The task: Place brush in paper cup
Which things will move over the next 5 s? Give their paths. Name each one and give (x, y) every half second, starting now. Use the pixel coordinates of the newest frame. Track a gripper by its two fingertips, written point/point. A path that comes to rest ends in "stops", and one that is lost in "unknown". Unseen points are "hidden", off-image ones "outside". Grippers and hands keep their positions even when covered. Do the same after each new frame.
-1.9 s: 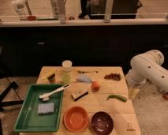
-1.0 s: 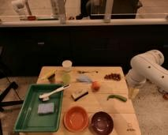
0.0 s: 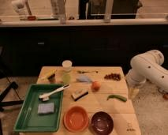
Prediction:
robot's right gripper: (130, 98)/(125, 79) (130, 98)/(125, 79) (119, 98)/(115, 79) (114, 98)/(111, 79) (114, 98)/(111, 79) (107, 98)/(105, 79) (93, 97)/(90, 78) (85, 97)/(81, 78) (83, 97)/(79, 79) (82, 97)/(78, 79) (75, 96)/(70, 78)

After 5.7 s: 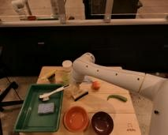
robot's right gripper: (73, 95)/(68, 78) (71, 95)/(66, 78) (67, 95)/(63, 79) (67, 97)/(63, 81) (67, 97)/(63, 81) (67, 97)/(63, 82) (68, 97)/(64, 83) (67, 95)/(65, 86) (66, 91)/(65, 90) (66, 91)/(65, 90) (66, 89)/(66, 88)

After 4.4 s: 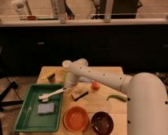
white dish brush: (53, 94) (54, 92) (54, 87) (55, 83) (56, 74) (57, 74) (57, 70) (59, 63) (60, 60) (60, 59) (62, 59)
robot's right gripper: (66, 91)/(65, 90) (66, 89)/(66, 88) (67, 85)/(67, 84) (68, 81)/(68, 80) (69, 74)/(69, 73) (69, 73)/(69, 72) (70, 71)/(70, 70) (71, 64)/(71, 63) (71, 61)/(71, 60) (71, 61)/(71, 60) (73, 62)/(73, 61)

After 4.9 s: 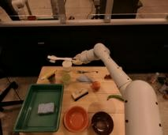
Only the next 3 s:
white dish brush: (62, 59) (64, 60) (67, 61) (68, 61) (68, 61) (67, 61) (67, 61)
robot's right gripper: (73, 62)/(73, 61) (74, 62)/(74, 62) (77, 64)/(77, 63) (78, 64)/(78, 63) (78, 64)/(78, 63) (77, 63)/(77, 63) (77, 63)/(77, 63)

